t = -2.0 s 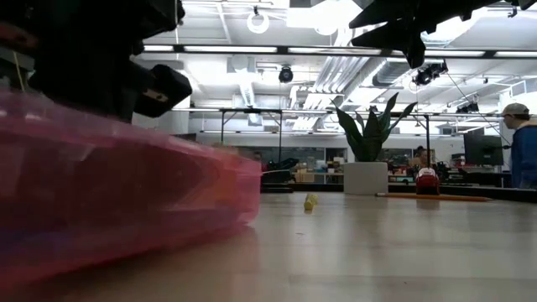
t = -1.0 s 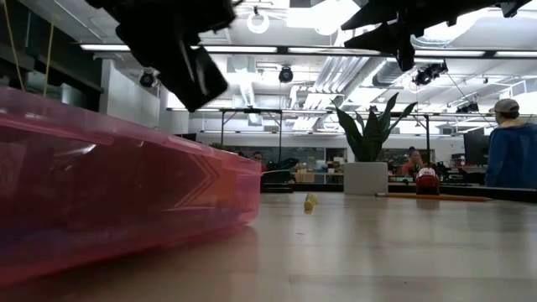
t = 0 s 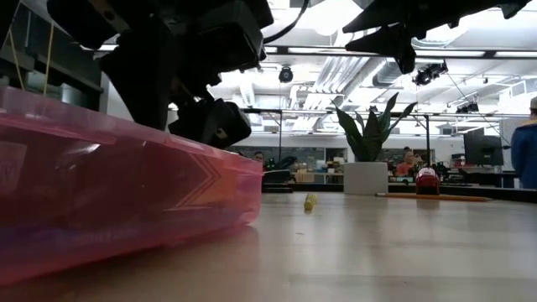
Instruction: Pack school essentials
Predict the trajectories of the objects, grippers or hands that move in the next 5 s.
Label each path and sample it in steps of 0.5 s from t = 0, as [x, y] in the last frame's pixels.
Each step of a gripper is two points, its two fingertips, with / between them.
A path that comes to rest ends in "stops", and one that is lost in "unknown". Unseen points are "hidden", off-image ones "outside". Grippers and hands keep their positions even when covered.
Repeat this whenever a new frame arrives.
green and yellow crayon box: [117, 178] [125, 148] [178, 108] [197, 89] [174, 77] [86, 35] hidden [82, 80] [90, 99] [102, 132] [115, 165]
robot's left gripper: [191, 142]/[159, 115] [175, 142]/[150, 125] [177, 98]/[177, 98] outside [188, 20]/[188, 20] outside outside outside [187, 50]/[187, 49] [223, 57]/[214, 19] outside
robot's right gripper: [343, 34]/[345, 48] [342, 33]/[345, 48] [342, 34]/[345, 48] [343, 35]/[346, 49] [343, 35]/[346, 49] [343, 35]/[346, 50] [345, 43]/[348, 57] [347, 49]/[351, 62] [348, 51]/[351, 64] [347, 48]/[350, 61] [341, 26]/[343, 41]

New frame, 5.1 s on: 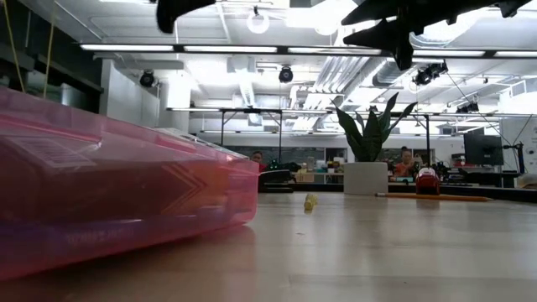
orange pencil: [433, 197] [433, 197] [433, 197] [433, 197] [433, 197] [436, 186] [383, 133] [331, 81] [278, 28] [271, 21] [264, 14]
robot's right gripper: [341, 26]/[343, 41] [339, 22]/[341, 37] [444, 146]/[452, 148] [447, 189]/[454, 189] [449, 202]/[456, 202] [450, 189]/[450, 189] [342, 70]/[342, 70] [336, 53]/[336, 53] [282, 43]/[282, 43] [266, 24]/[266, 24] [264, 22]/[264, 22]

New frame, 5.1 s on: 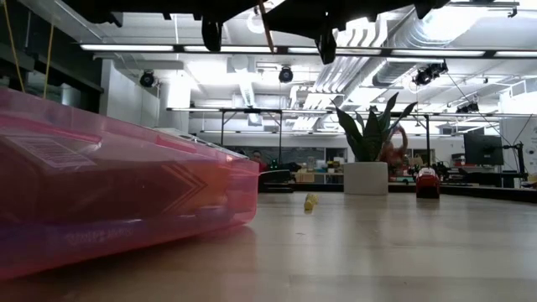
orange pencil: [263, 13] [211, 15] [161, 12] [108, 28] [55, 55] [67, 96] hidden hidden hidden hidden hidden
robot's left gripper: outside outside outside outside [58, 32]/[59, 31] [38, 106]/[39, 103] [26, 113]/[36, 81] outside outside outside outside
robot's right gripper: [265, 22]/[265, 23] [330, 22]/[334, 39] [355, 11]/[358, 33] [356, 17]/[359, 40] [357, 23]/[360, 45] [358, 28]/[361, 49] [358, 28]/[361, 49] [357, 24]/[360, 46] [354, 3]/[356, 26] [355, 8]/[357, 31] [496, 116]/[488, 133]

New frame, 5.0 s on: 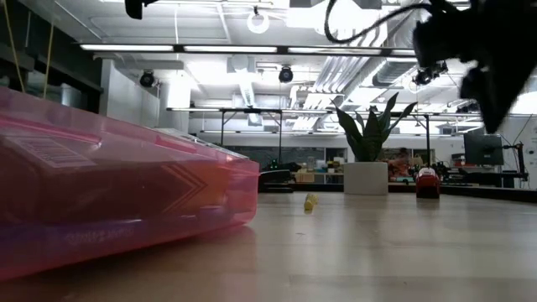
pink pen: hidden hidden hidden [506, 197] [379, 122] [306, 31] [305, 26] [287, 16] [274, 7] [270, 3] [233, 4]
robot's left gripper: outside outside outside outside outside outside outside outside [282, 0]/outside outside outside
robot's right gripper: [496, 116]/[488, 133] outside outside [512, 196]/[512, 196] [345, 91]/[345, 91] [303, 1]/[303, 1] outside outside outside outside outside

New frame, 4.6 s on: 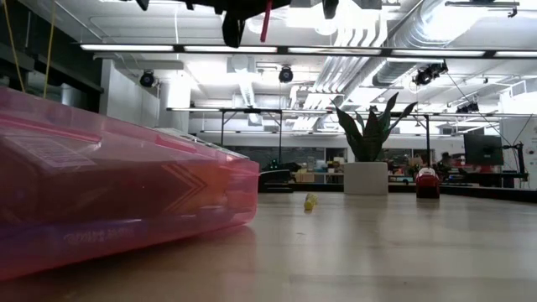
pink pen: [269, 2] [224, 4] [180, 6] [143, 3] [122, 18] [124, 60] [125, 103] [124, 139] [120, 166] [116, 193] [113, 210]
robot's left gripper: outside outside outside outside outside [51, 29]/[51, 29] [61, 57]/[64, 52] [50, 84]/[67, 61] [146, 8]/outside outside outside
robot's right gripper: outside outside outside/[339, 14] outside/[340, 8] outside/[341, 17] [342, 5]/[344, 30] [343, 10]/[345, 33] [343, 10]/[345, 34] [343, 8]/[345, 33] outside/[342, 22] outside/[341, 19]

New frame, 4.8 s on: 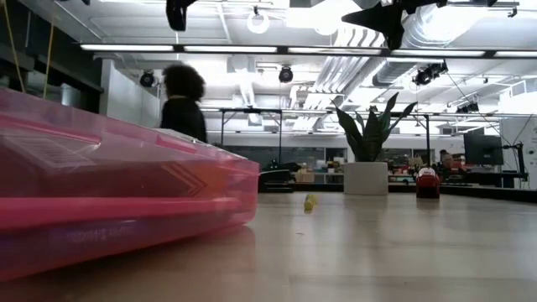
yellow pen: [310, 202] [310, 202] [310, 202] [314, 202] [323, 202] [332, 201] [357, 197] [399, 151] [325, 22] [319, 7] [313, 6]
robot's right gripper: outside/[341, 18] outside/[341, 18] [331, 24]/[340, 50] [300, 128]/[325, 140] [301, 194]/[333, 201] [331, 205]/[343, 206] [364, 199]/[365, 199] [389, 163]/[389, 163] [325, 30]/[325, 30] [322, 12]/[322, 12] [297, 7]/[297, 7]

